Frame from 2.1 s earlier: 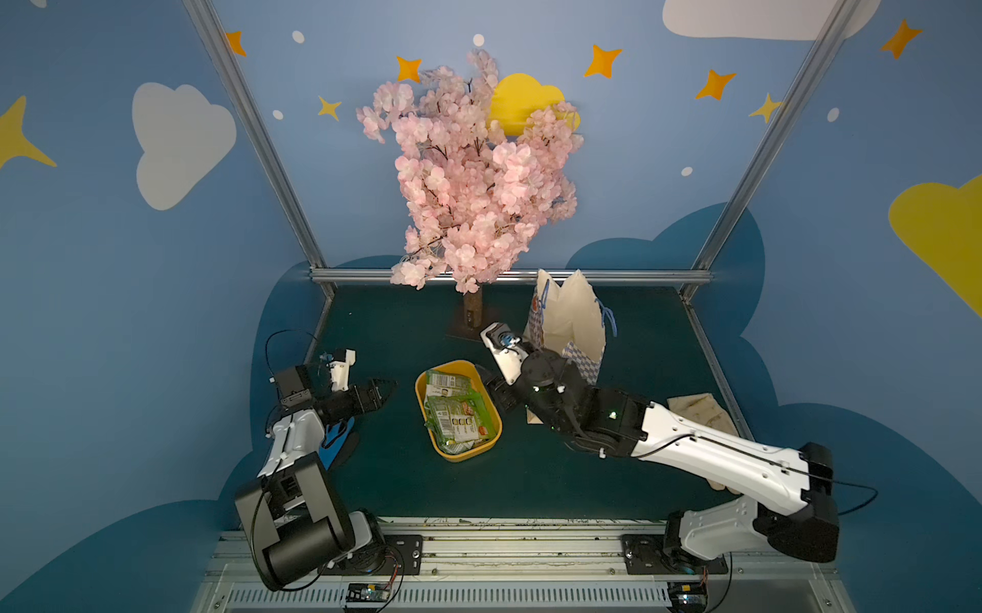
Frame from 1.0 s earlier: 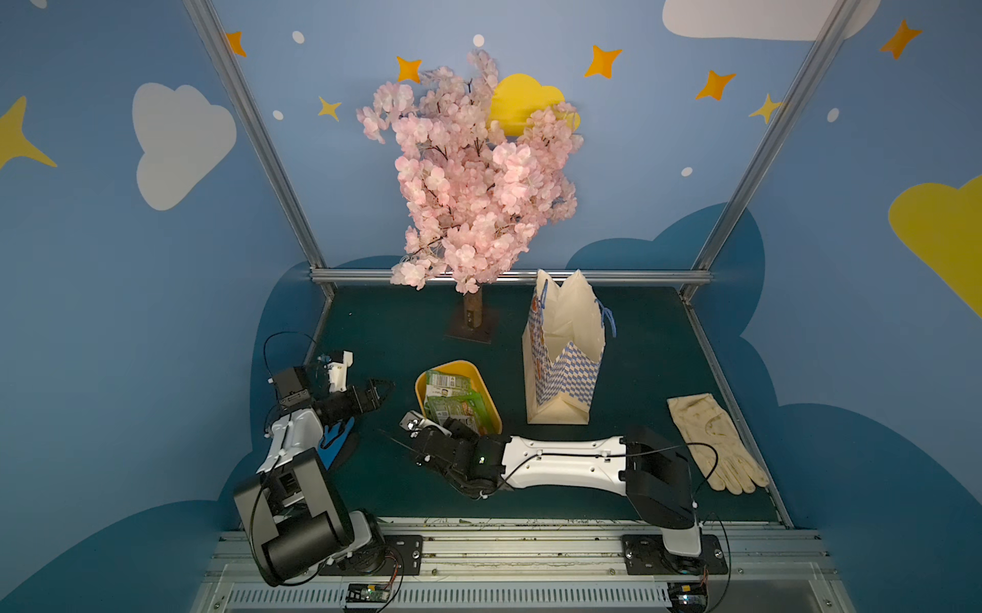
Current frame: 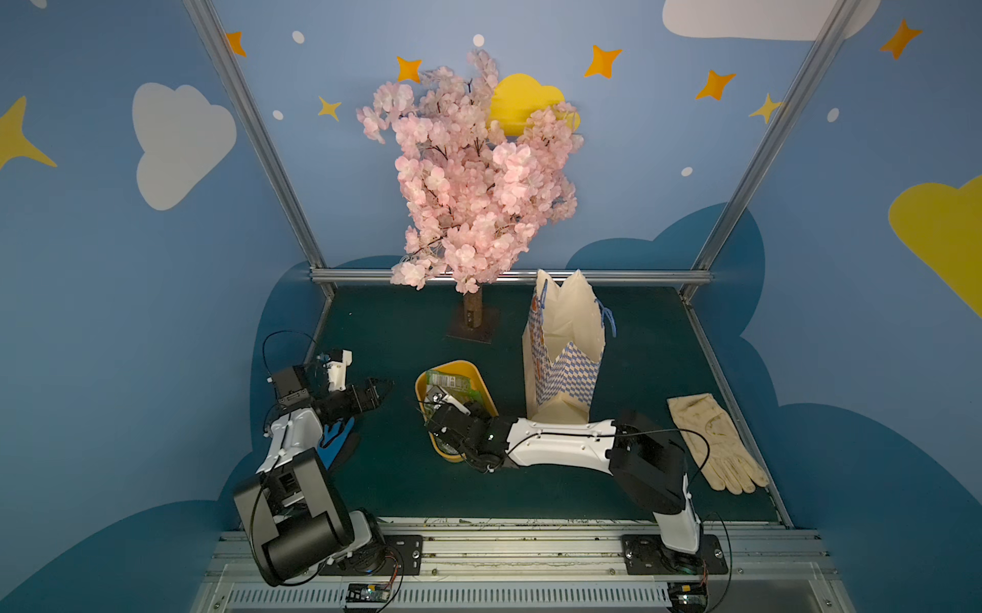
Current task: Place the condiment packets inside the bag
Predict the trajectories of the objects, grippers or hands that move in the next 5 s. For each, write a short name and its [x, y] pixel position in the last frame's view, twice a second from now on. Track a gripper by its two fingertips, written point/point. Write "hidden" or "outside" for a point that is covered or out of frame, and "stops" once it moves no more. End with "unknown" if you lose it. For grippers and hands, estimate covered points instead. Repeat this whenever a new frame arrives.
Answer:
green condiment packet: [456, 417] [460, 389] [509, 313] [582, 276] [591, 281] [582, 290] hidden hidden hidden hidden hidden
robot's right gripper: [459, 411]/[463, 408] [454, 389]/[454, 389] [511, 318]/[512, 318] [604, 272]/[604, 272] [589, 286]/[589, 286] [579, 293]/[579, 293] [549, 299]/[575, 295] [488, 365]/[515, 345] [432, 430]/[449, 409] [417, 429]/[427, 419] [424, 433]/[430, 427]

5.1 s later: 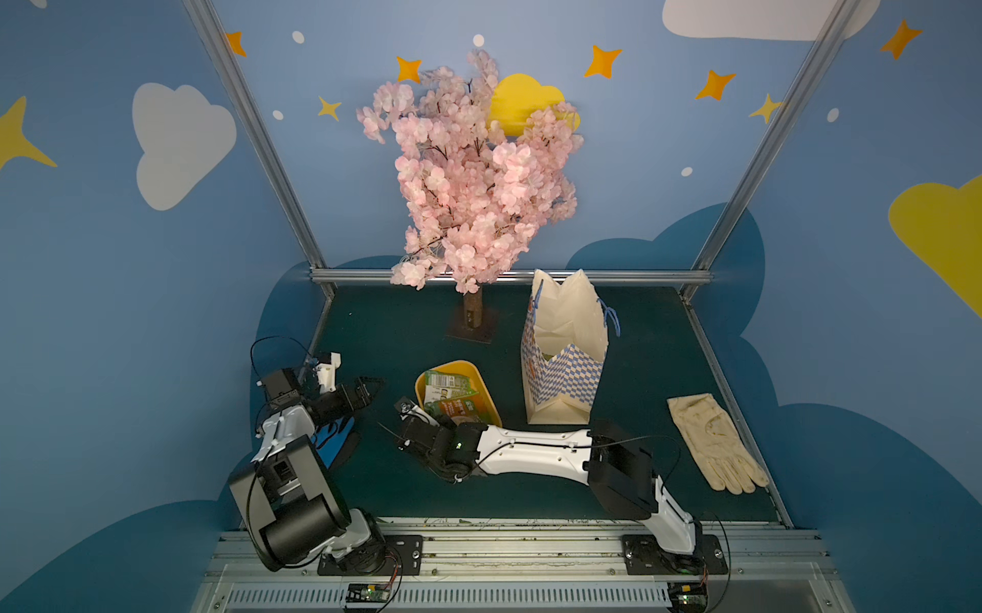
yellow condiment packet: hidden hidden hidden [444, 374] [482, 316] [537, 275] [574, 273] [584, 279] [586, 285] [564, 303] hidden
robot's right gripper: [427, 430]/[429, 428] [430, 424]/[430, 424] [435, 389]/[435, 389] [445, 371]/[445, 371] [493, 306]/[493, 306] [567, 262]/[567, 262] [606, 260]/[606, 260] [599, 249]/[599, 249] [591, 249]/[591, 249] [573, 265]/[573, 265] [551, 279]/[580, 276]

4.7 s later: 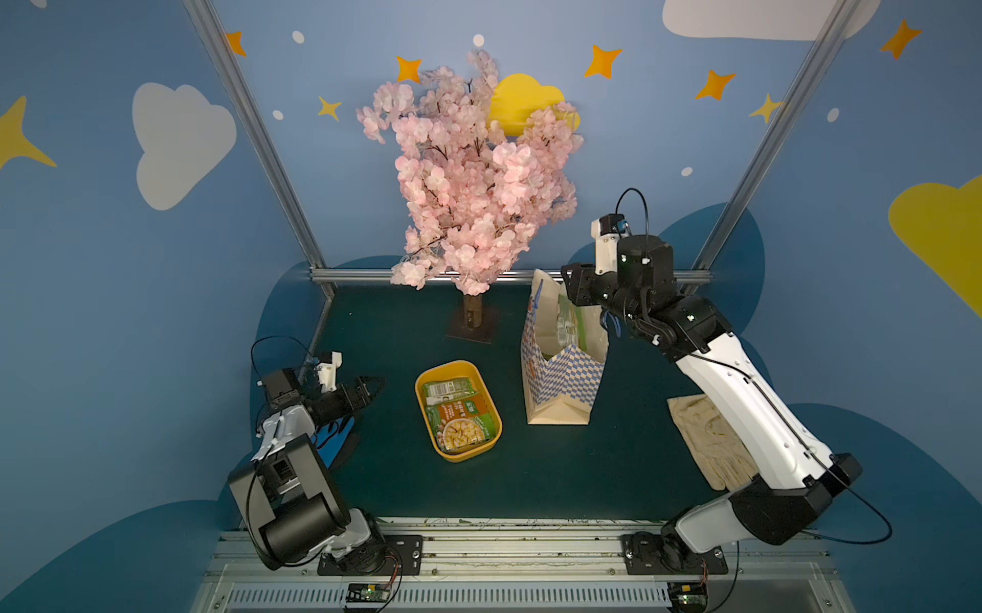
green and orange condiment packet: [460, 425] [460, 425] [460, 425] [461, 423] [462, 421] [463, 419] [463, 413] [463, 407] [464, 400] stops
robot's right gripper: [565, 269]/[581, 268] [513, 309]/[542, 298] [455, 393]/[474, 373] [456, 431]/[463, 403] [453, 445]/[454, 414] [449, 432]/[450, 396] [454, 413]/[455, 392] [452, 375]/[452, 375] [459, 383]/[487, 375] [455, 409]/[484, 412] [458, 400]/[486, 410]

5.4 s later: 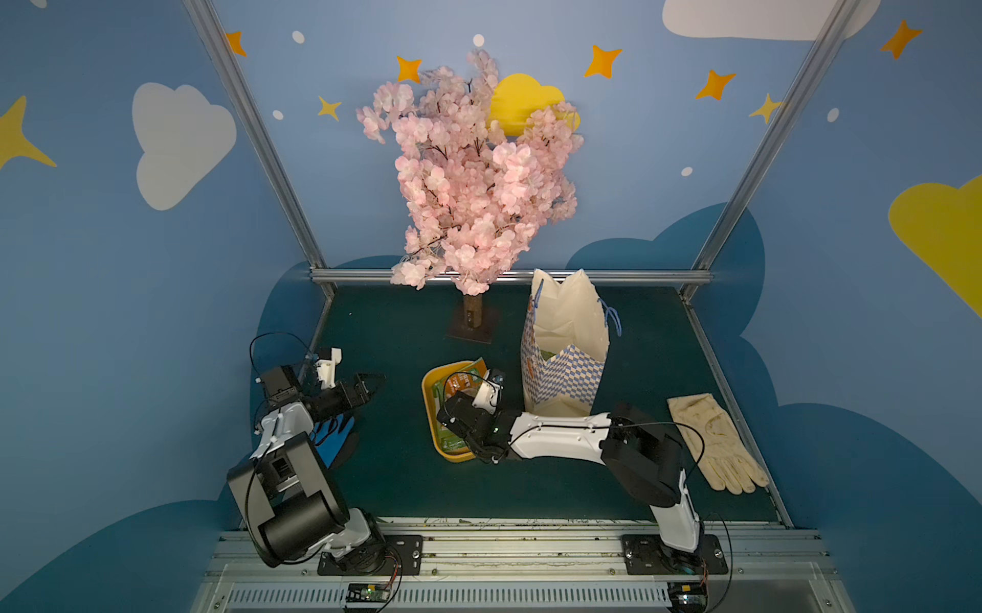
green and orange condiment packet: [466, 392] [466, 392] [466, 392] [465, 389] [458, 383] [453, 370] [471, 348] [537, 328] [570, 311] [585, 297] hidden
robot's left gripper: [365, 386]/[385, 378] [365, 386]/[385, 378] [365, 386]/[385, 378] [365, 386]/[385, 378] [365, 386]/[385, 378] [365, 386]/[385, 378] [365, 386]/[385, 377] [369, 385]/[389, 378] [388, 387]/[408, 387] stops
robot's right gripper: [457, 395]/[484, 405] [460, 396]/[486, 409] [463, 392]/[490, 406] [461, 382]/[485, 395] [459, 385]/[459, 385] [442, 376]/[442, 376] [467, 354]/[467, 354] [533, 333]/[533, 333] [597, 297]/[597, 297] [586, 288]/[586, 288] [569, 289]/[583, 290]

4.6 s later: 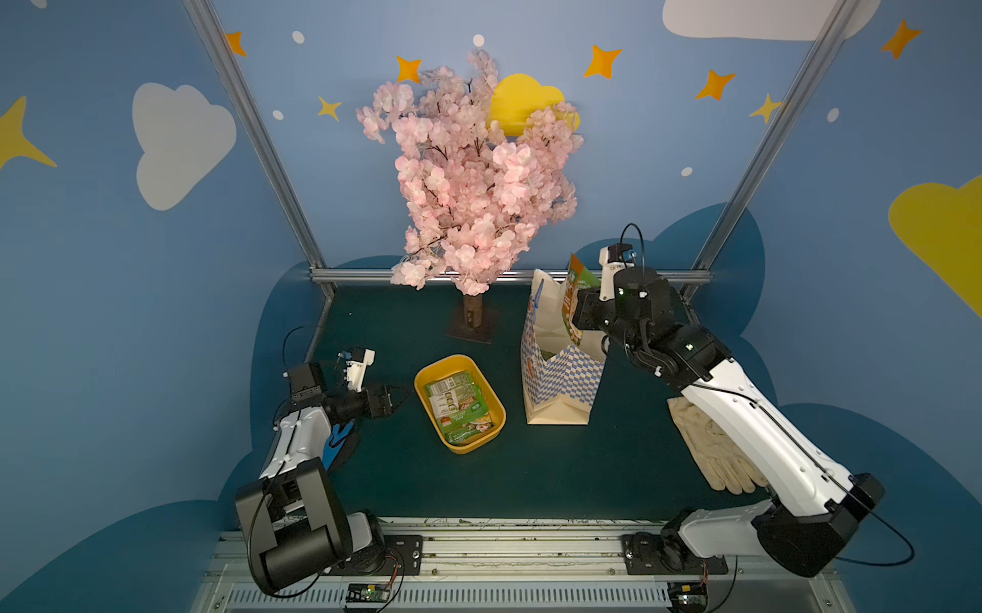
robot's right gripper: [582, 291]/[582, 291] [564, 290]/[578, 289] [474, 368]/[495, 344] [472, 407]/[475, 378] [478, 397]/[486, 372] [471, 410]/[491, 393] [465, 435]/[486, 421] [407, 446]/[428, 431] [438, 422]/[461, 413] [457, 412]/[485, 408] [448, 398]/[471, 399]

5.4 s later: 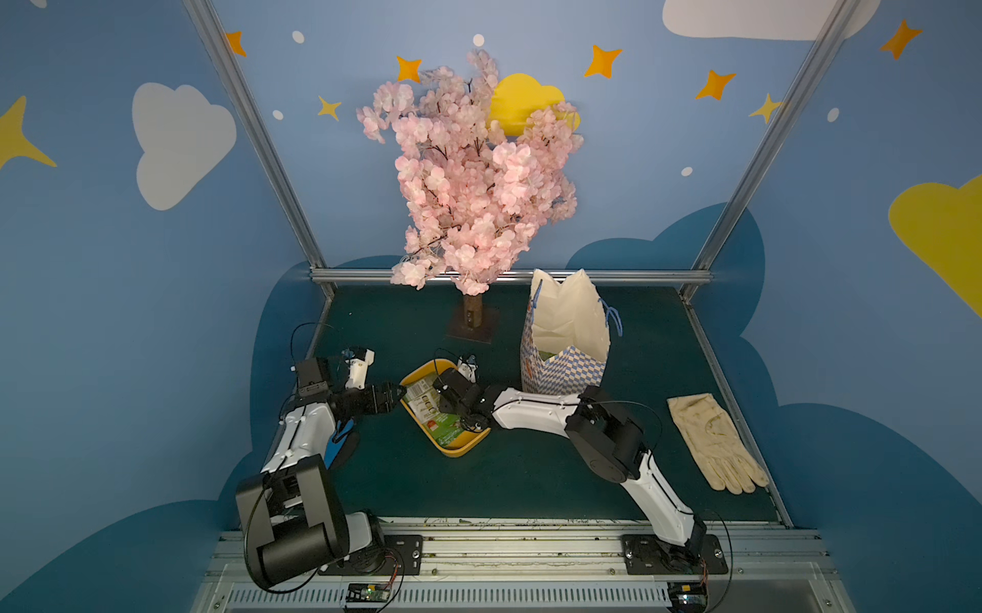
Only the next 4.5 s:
robot's left gripper: [381, 391]/[405, 390] [381, 391]/[405, 390] [381, 391]/[405, 390] [373, 393]/[397, 389] [354, 393]/[376, 383] stops
robot's right gripper: [446, 394]/[458, 396] [444, 397]/[444, 397] [434, 389]/[434, 389] [416, 404]/[443, 390] [386, 422]/[413, 399] [396, 409]/[404, 403] [403, 403]/[403, 403] [440, 385]/[440, 385] [433, 385]/[451, 370] [486, 422]/[479, 389]

